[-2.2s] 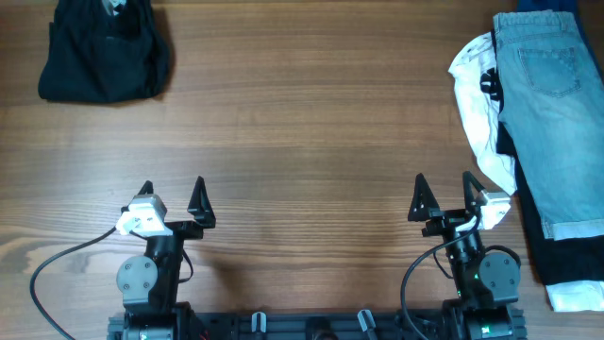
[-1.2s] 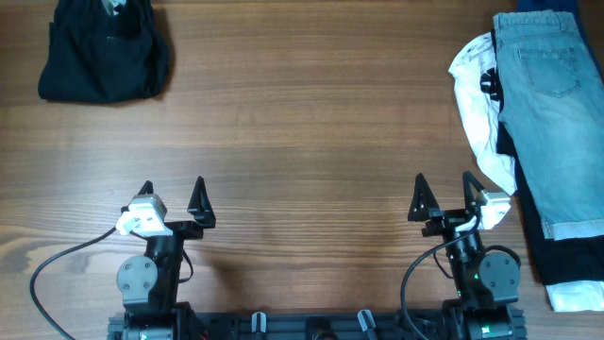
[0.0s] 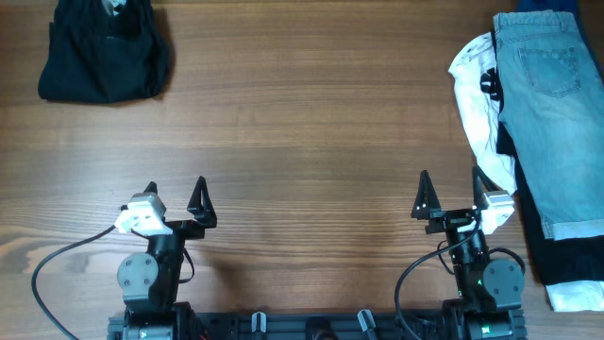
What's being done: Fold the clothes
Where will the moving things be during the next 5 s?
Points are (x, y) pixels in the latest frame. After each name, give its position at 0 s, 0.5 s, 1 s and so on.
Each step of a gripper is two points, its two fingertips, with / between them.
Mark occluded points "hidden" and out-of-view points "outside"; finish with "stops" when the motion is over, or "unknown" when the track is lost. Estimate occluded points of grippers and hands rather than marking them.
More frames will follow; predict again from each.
light blue denim shorts: (557, 123) (557, 123) (557, 123) (557, 123) (555, 120) (442, 133) (413, 137) (412, 137) (363, 140) (300, 159) (300, 158)
robot's left gripper: (155, 183)/(200, 178) (137, 151)/(187, 136) (137, 112)/(185, 93) (137, 112)/(185, 94) (139, 112)/(183, 94) (138, 118)/(186, 99) (139, 122)/(187, 103) (139, 122)/(187, 103) (86, 122)/(135, 94) (94, 126)/(141, 100) (137, 127)/(183, 110)
robot's right gripper: (426, 169)/(475, 166) (412, 93)/(465, 83) (438, 41)/(491, 31) (505, 97)/(540, 102) (518, 105)/(519, 105) (318, 132)/(348, 115) (424, 75)/(454, 74) (429, 86)/(431, 86) (239, 112)/(243, 109) (312, 123)/(352, 107) (345, 156)/(370, 151)

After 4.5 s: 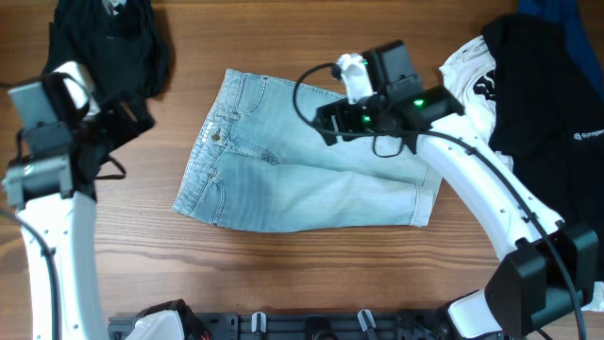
light blue denim shorts: (300, 159) (300, 158) (298, 136) (297, 130) (297, 130) (297, 130) (295, 131) (288, 135) (287, 134) (284, 130) (283, 127)
robot's left gripper: (94, 126)/(141, 100) (137, 127)/(183, 110) (137, 130)/(183, 113) (147, 180)/(186, 147) (175, 222)/(205, 194) (201, 244)/(220, 218) (204, 217)/(210, 209) (173, 194)/(173, 193) (173, 194)/(173, 194) (168, 183)/(168, 183) (167, 185)/(167, 185)
robot's right gripper: (312, 123)/(352, 107) (345, 156)/(370, 151) (318, 86)/(349, 78) (342, 68)/(391, 64) (354, 109)/(398, 111) (374, 109)/(415, 117) (373, 102)/(412, 110) (384, 159)/(415, 165) (394, 183)/(407, 187) (406, 168)/(409, 169) (413, 166)/(414, 166)

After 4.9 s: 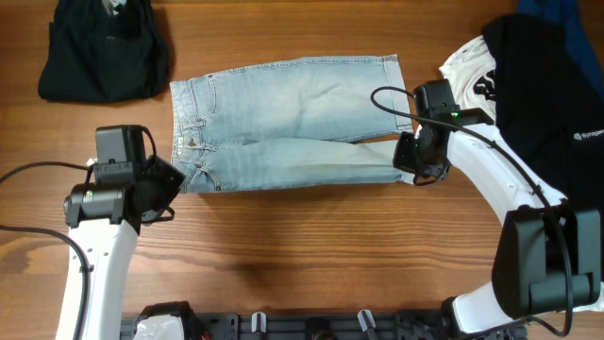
light blue denim shorts: (283, 127) (280, 129) (277, 132) (274, 134) (272, 135) (279, 139) (283, 141) (284, 141) (286, 142) (289, 143) (276, 138)
robot's left gripper: (168, 184)/(168, 184) (156, 190)/(157, 190) (158, 154)/(159, 154) (122, 161)/(159, 128) (130, 159)/(164, 131) (135, 155)/(160, 135) (159, 187)/(189, 160) (171, 182)/(204, 161) (153, 191)/(182, 167) (200, 168)/(202, 167) (166, 159)/(167, 158)
robot's right gripper: (409, 166)/(411, 166) (444, 125)/(446, 126) (384, 76)/(385, 76) (354, 89)/(393, 91) (355, 110)/(362, 111) (366, 138)/(404, 144) (358, 101)/(400, 94) (357, 97)/(398, 87) (355, 101)/(395, 91) (357, 102)/(393, 93) (364, 129)/(365, 129)

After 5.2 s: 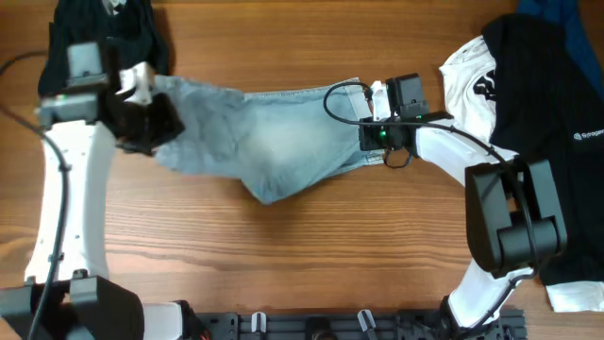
light blue denim shorts: (266, 134) (308, 134) (311, 134) (314, 132) (326, 137) (333, 146) (339, 149) (298, 133) (259, 118) (258, 116) (256, 112)
robot's left gripper: (173, 131)/(175, 130) (310, 102)/(347, 96) (316, 145)/(356, 154) (331, 146)/(341, 156) (338, 148)/(358, 175) (346, 167)/(363, 191) (364, 175)/(367, 178) (335, 150)/(335, 150) (261, 98)/(261, 98) (284, 137)/(311, 149) (285, 131)/(306, 141)
robot's right gripper: (361, 135)/(361, 135) (357, 137)/(358, 137) (418, 68)/(449, 74) (419, 71)/(451, 77) (419, 74)/(451, 80) stops

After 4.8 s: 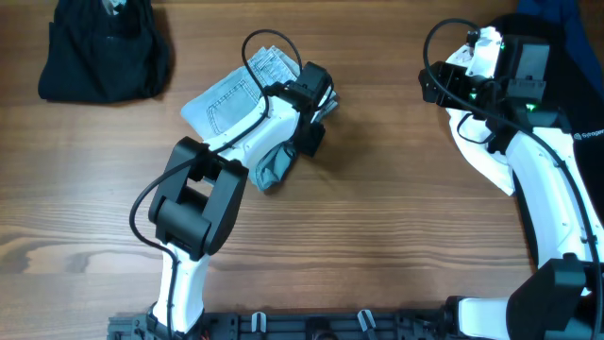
light blue denim shorts: (258, 114) (254, 109) (249, 106) (242, 103) (192, 81) (130, 56) (77, 46) (74, 48) (101, 51) (112, 55) (111, 60)
robot's left gripper: (285, 133)/(309, 144) (281, 125)/(307, 136) (277, 124)/(284, 126) (257, 109)/(295, 124) (268, 113)/(282, 118) (202, 56)/(204, 56) (1, 7)/(2, 7) (63, 27)/(65, 27) (148, 34)/(191, 30) (105, 17)/(128, 14) (64, 81)/(76, 72)

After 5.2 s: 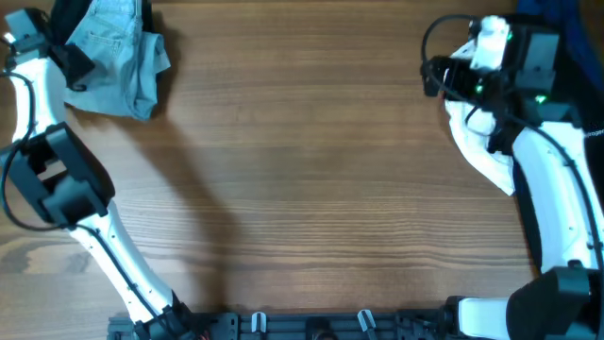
robot's left gripper: (44, 86)/(76, 63) outside outside outside outside outside (27, 9)/outside (99, 170)/(147, 146) (118, 186)/(162, 168) (120, 184)/(164, 168) (129, 191)/(171, 174)
robot's right gripper: (421, 70)/(465, 73) (451, 56)/(515, 39) (441, 88)/(504, 69) (425, 167)/(470, 167) (423, 172)/(468, 172) stops

